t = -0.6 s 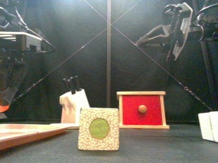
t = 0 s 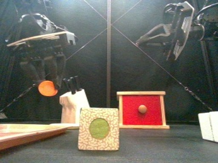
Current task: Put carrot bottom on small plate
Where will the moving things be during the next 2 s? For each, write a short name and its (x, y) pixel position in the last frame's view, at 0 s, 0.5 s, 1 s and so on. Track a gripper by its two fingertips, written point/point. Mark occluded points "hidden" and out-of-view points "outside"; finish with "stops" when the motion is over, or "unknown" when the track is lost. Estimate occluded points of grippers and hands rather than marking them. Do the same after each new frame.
orange toy carrot piece: (48, 88) (62, 104) (64, 112) (64, 120) (64, 120)
left gripper: (40, 86)/(57, 88) (54, 102)/(70, 104) (57, 109)/(73, 109) (56, 111)/(74, 110) (56, 111)/(74, 110)

